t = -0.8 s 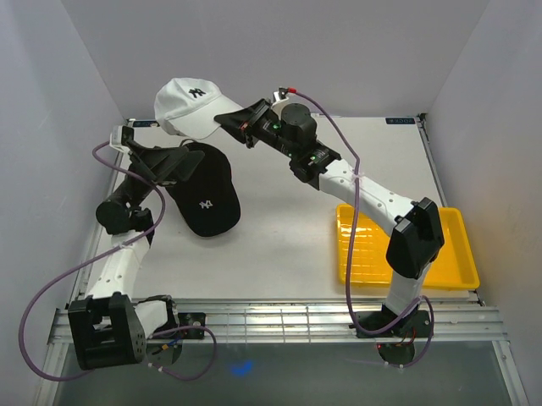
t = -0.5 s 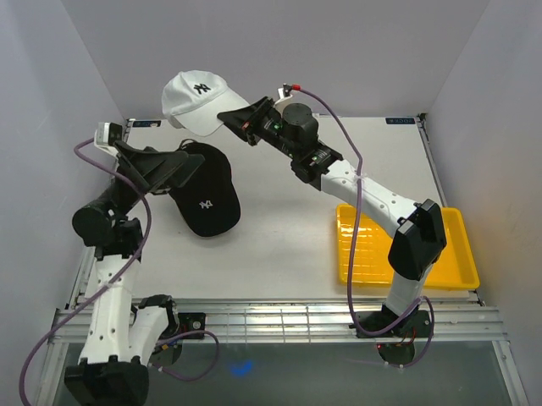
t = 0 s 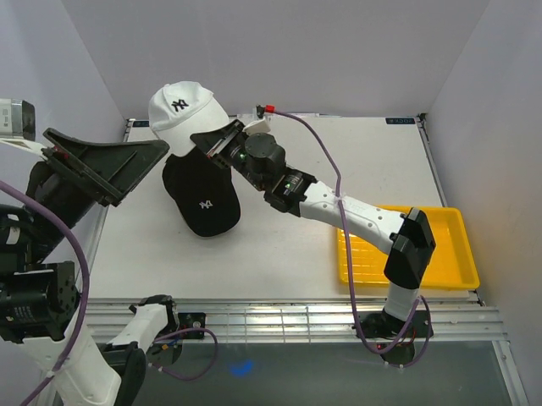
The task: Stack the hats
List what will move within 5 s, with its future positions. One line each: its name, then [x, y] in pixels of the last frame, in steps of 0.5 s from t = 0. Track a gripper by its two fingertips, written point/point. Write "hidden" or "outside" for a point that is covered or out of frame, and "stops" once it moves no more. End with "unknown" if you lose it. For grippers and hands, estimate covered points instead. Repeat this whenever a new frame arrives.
white baseball cap: [187, 118] [191, 129] [190, 147] [189, 156] [187, 150] [182, 142] [196, 165] [198, 170] [200, 173] [201, 178] [203, 186]
robot's left gripper: [163, 142]/[164, 136] [177, 158]/[180, 145] [181, 161]/[183, 148] [183, 163]/[186, 151] [184, 166]/[188, 153] [185, 167]/[189, 155] [186, 170]/[191, 158] [187, 173]/[193, 162] [187, 174]/[193, 161] [188, 175]/[194, 160] [188, 182]/[196, 164]
robot's right gripper: [195, 134]/[195, 135] [194, 147]/[194, 147] [187, 163]/[187, 164] [193, 176]/[193, 176] [189, 168]/[189, 168] [186, 167]/[187, 167] [204, 190]/[204, 190] [209, 198]/[209, 198] [208, 203]/[208, 203] [211, 211]/[211, 212] [213, 223]/[213, 224]

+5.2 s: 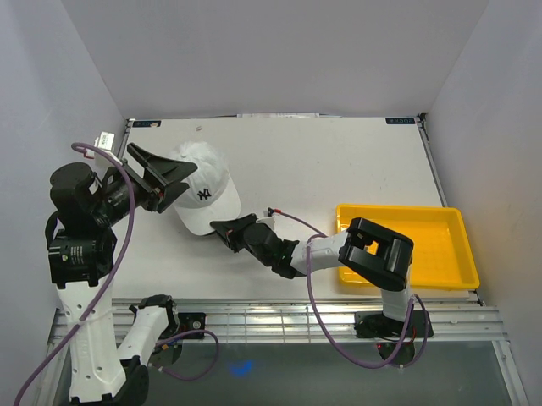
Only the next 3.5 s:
robot's left gripper: [188, 183]/[195, 164] [187, 185]/[194, 167] [186, 187]/[194, 168] [185, 186]/[193, 167] [185, 187]/[193, 168] [187, 186]/[195, 166] [185, 172]/[195, 156] [199, 174]/[213, 161]
robot's right gripper: [213, 225]/[214, 226] [214, 226]/[214, 228] [210, 225]/[211, 227] [217, 234]/[222, 243] [226, 241]/[234, 251] [241, 242]/[252, 249] [282, 200]/[301, 203] [321, 188]/[345, 191]

